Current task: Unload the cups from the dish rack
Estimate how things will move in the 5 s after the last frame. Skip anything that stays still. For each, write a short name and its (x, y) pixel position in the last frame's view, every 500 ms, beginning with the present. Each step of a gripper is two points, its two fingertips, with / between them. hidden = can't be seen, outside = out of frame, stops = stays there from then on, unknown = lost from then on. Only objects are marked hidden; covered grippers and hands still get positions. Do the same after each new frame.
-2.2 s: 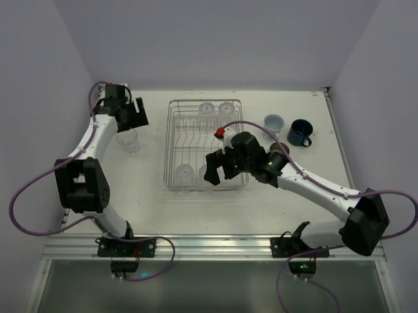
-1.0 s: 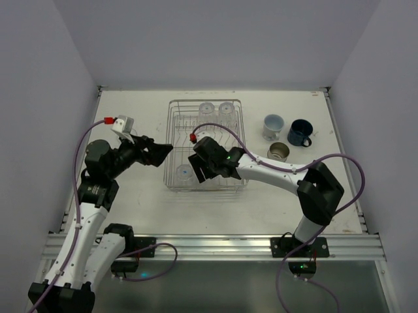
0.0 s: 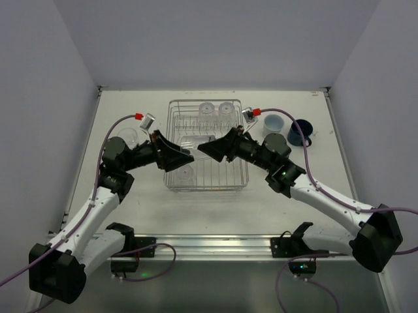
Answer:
clear plastic cup: (197, 145) (193, 147) (186, 138) (154, 119) (128, 135) (128, 139) (129, 140) (129, 141) (129, 141) hidden hidden
clear plastic cup: (185, 175) (185, 175) (185, 175) (185, 175) (185, 175) (185, 175) (185, 175) (185, 175) (185, 175) (185, 175) (192, 168)
robot's left gripper: (190, 152)/(193, 158) (193, 154)/(194, 155) (189, 137)/(190, 137) (162, 103)/(163, 103) (131, 119)/(133, 119) (130, 126)/(132, 125) (133, 130)/(135, 129) (131, 132)/(138, 131) (126, 107)/(148, 103) (136, 130)/(157, 129) (142, 132)/(162, 132)
robot's right gripper: (200, 146)/(206, 144) (195, 148)/(199, 147) (201, 153)/(206, 154) (215, 154)/(225, 153) (217, 161)/(230, 157) (216, 162)/(230, 159) (215, 163)/(229, 160) (212, 164)/(226, 160) (190, 174)/(206, 162) (176, 181)/(194, 168) (177, 175)/(190, 167)

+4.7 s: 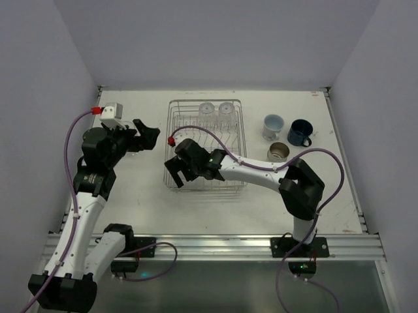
clear plastic cup: (185, 175) (197, 163) (204, 144) (200, 142) (195, 136) (165, 116) (126, 133) stops
robot's left gripper: (138, 130)/(158, 130) (149, 133)/(166, 134) (185, 143)/(193, 147) (201, 151)/(203, 154) (201, 142)/(202, 142) (165, 111)/(167, 111) (132, 118)/(134, 118) (129, 121)/(131, 121) (131, 125)/(133, 124) (129, 125)/(134, 124) (127, 103)/(145, 101)
robot's right gripper: (176, 180)/(193, 168) (183, 171)/(197, 163) (207, 140)/(215, 140) (202, 142)/(205, 143) (206, 144)/(209, 148) (216, 157)/(223, 158) (220, 160)/(231, 157) (221, 161)/(232, 158) (220, 161)/(232, 159) (220, 162)/(231, 159) (221, 160)/(235, 158)

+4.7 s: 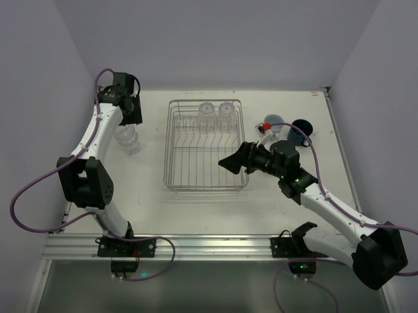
clear plastic cup: (227, 114) (227, 114) (227, 114) (227, 114) (227, 114) (227, 112) (228, 109) (227, 108) (223, 114) (211, 137) (205, 130)
robot's left gripper: (126, 124)/(137, 123) (147, 102)/(167, 105) (160, 140)/(178, 147) (162, 140)/(182, 149) (163, 140)/(182, 149) (164, 140)/(183, 149) (170, 141)/(188, 149) (177, 149)/(193, 153) (186, 144)/(198, 148) (200, 139)/(209, 144) (207, 138)/(208, 138)
robot's right gripper: (219, 162)/(231, 160) (221, 145)/(237, 143) (219, 117)/(236, 112) (218, 113)/(236, 106) (217, 112)/(232, 106) (222, 112)/(236, 107) (220, 103)/(235, 99) (217, 106)/(231, 101) (221, 97)/(237, 95) (211, 128)/(216, 129) (208, 129)/(207, 131)

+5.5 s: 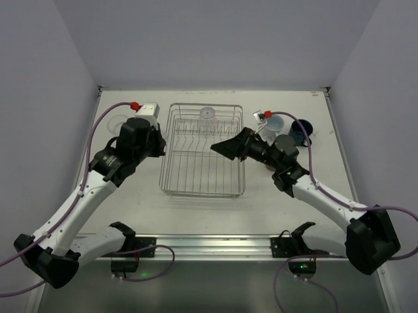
clear plastic cup: (156, 139) hidden (136, 175) stops
clear plastic cup: (208, 119) (208, 119) (208, 119) (208, 119) (208, 119) (208, 119) (208, 119) (205, 108) (206, 126) (194, 139) (181, 133)
robot's left gripper: (164, 142)/(164, 142) (141, 160)/(142, 160) (143, 173)/(148, 173) (135, 155)/(154, 152) (149, 136)/(170, 140) (160, 142)/(179, 151) (161, 143)/(181, 152) (162, 143)/(181, 151) (178, 142)/(191, 148) (188, 141)/(195, 145) (189, 140)/(190, 140)
robot's right gripper: (212, 147)/(218, 146) (217, 155)/(228, 152) (219, 156)/(231, 152) (216, 153)/(232, 149) (201, 125)/(221, 122) (196, 116)/(216, 113) (201, 113)/(215, 111) (201, 98)/(216, 97) (203, 123)/(214, 122) (198, 135)/(201, 136) (197, 139)/(197, 142)

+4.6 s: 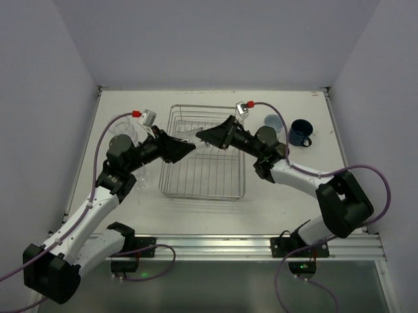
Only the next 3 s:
clear plastic cup: (192, 140) (180, 132) (147, 152) (136, 166) (131, 174) stops
robot's left gripper: (189, 142)/(195, 146) (186, 137)/(187, 138) (153, 155)/(154, 155) (137, 173)/(139, 173) (139, 173)/(140, 173) (137, 173)/(147, 172) (126, 132)/(151, 130)
robot's right gripper: (197, 135)/(199, 137) (198, 141)/(198, 145) (208, 154)/(217, 151) (216, 162)/(229, 154) (217, 163)/(230, 156) (218, 161)/(232, 154) (229, 155)/(245, 148)

